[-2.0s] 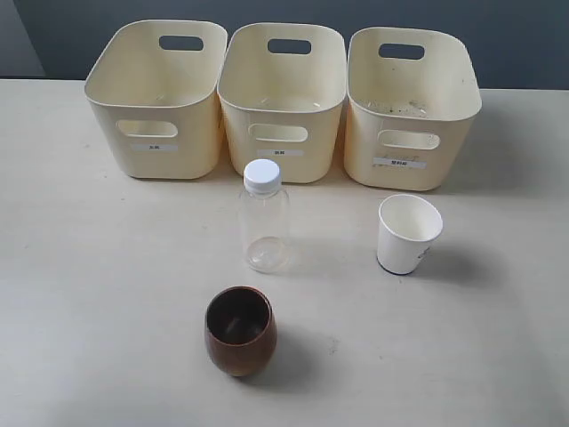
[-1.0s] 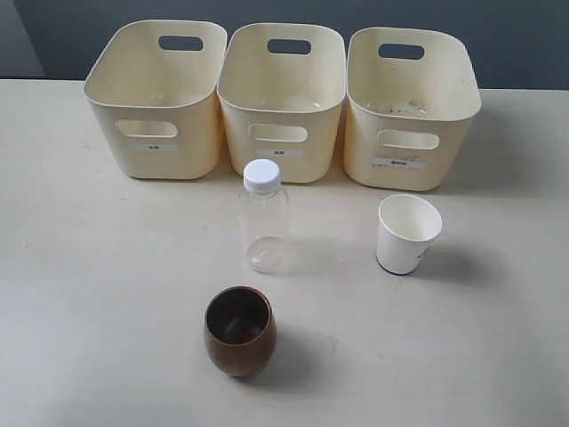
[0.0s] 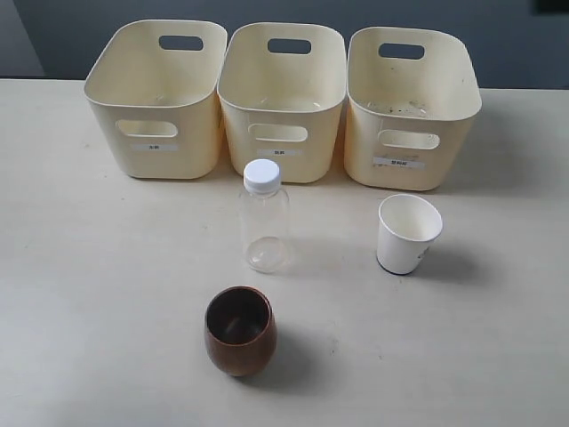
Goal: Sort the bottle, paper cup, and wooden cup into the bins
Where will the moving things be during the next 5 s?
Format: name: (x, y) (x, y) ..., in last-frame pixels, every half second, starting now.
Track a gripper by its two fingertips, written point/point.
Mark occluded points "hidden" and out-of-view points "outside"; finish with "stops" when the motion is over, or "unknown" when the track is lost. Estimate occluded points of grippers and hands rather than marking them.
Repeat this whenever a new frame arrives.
clear plastic bottle with white cap: (264, 217) (264, 217) (264, 217) (264, 217) (264, 217) (269, 217) (280, 94) (392, 20) (401, 70) hidden hidden
black robot gripper: outside (266, 164)/(307, 175) (241, 185)/(284, 196) (240, 191)/(281, 201) (239, 187)/(277, 197) (245, 182)/(257, 201) (260, 66)/(284, 109) (360, 32)/(372, 46) (361, 39)/(350, 78) (355, 58)/(343, 94) (349, 76)/(337, 110)

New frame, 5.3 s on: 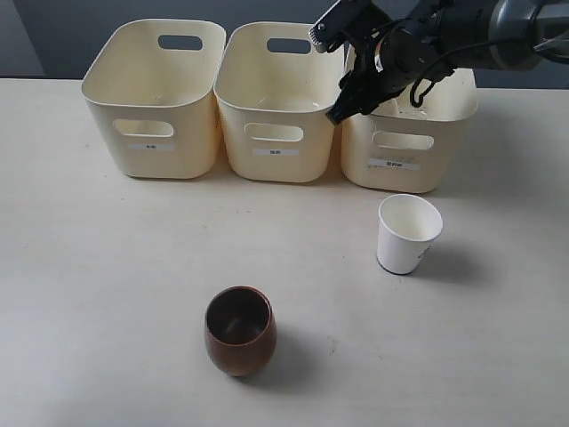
white paper cup: (408, 233) (408, 233) (408, 233) (408, 233) (408, 233) (408, 233) (408, 233) (408, 233) (390, 187) (332, 54) (306, 56)
black robot gripper: (345, 87)/(333, 119) (343, 86)/(333, 117) (359, 75)/(355, 101) (379, 61)/(382, 82) (378, 109)/(387, 128) (371, 172)/(386, 191) (365, 235)/(385, 254) (362, 239)/(383, 250) (367, 194)/(368, 217) (328, 66)/(321, 89) (290, 66)/(279, 86)

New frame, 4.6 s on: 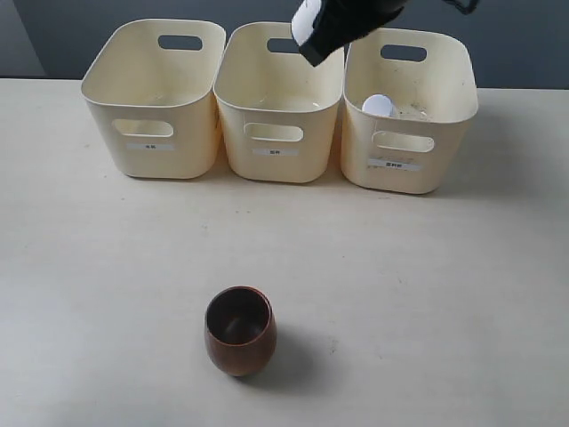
white paper cup: (319, 23) (303, 64) (299, 96) (281, 101) (275, 101) (278, 98) (280, 95) hidden hidden (281, 93) hidden
black robot gripper: (318, 37)/(310, 60) (283, 73)/(271, 93) (285, 100)/(275, 120) (290, 101)/(273, 121) (283, 87)/(265, 103) (269, 64)/(251, 74) (255, 41)/(237, 45) (246, 97)/(233, 109) (237, 210)/(228, 240) (225, 304)/(206, 349) (238, 336)/(229, 384)

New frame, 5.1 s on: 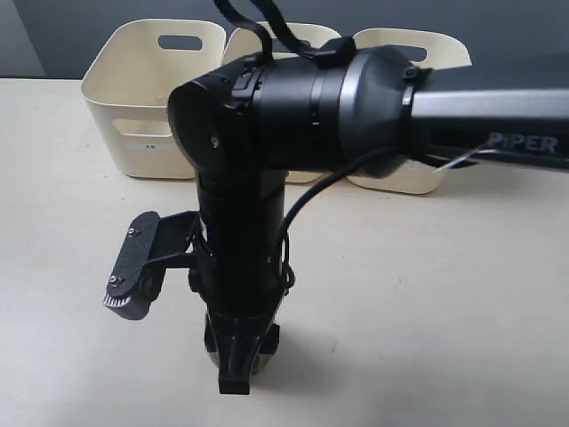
dark brown wooden cup: (240, 331) (240, 331) (232, 294) (127, 5) (150, 39) (164, 41) (165, 66) (166, 74) (168, 74) hidden (144, 138)
black robot gripper: (240, 342)/(234, 391) (237, 345)/(229, 393) (232, 329)/(226, 375) (124, 55)/(111, 81) (142, 78)/(129, 101) (149, 76)/(135, 94) (151, 97)/(136, 118) (152, 104)/(137, 126) (152, 104)/(137, 126) (155, 105)/(140, 132) (146, 85)/(135, 123)

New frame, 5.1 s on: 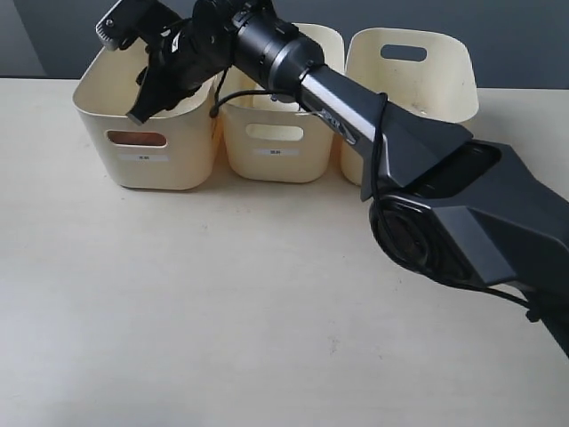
dark brown wooden cup: (144, 138) (158, 134) (173, 130) (181, 127) stops

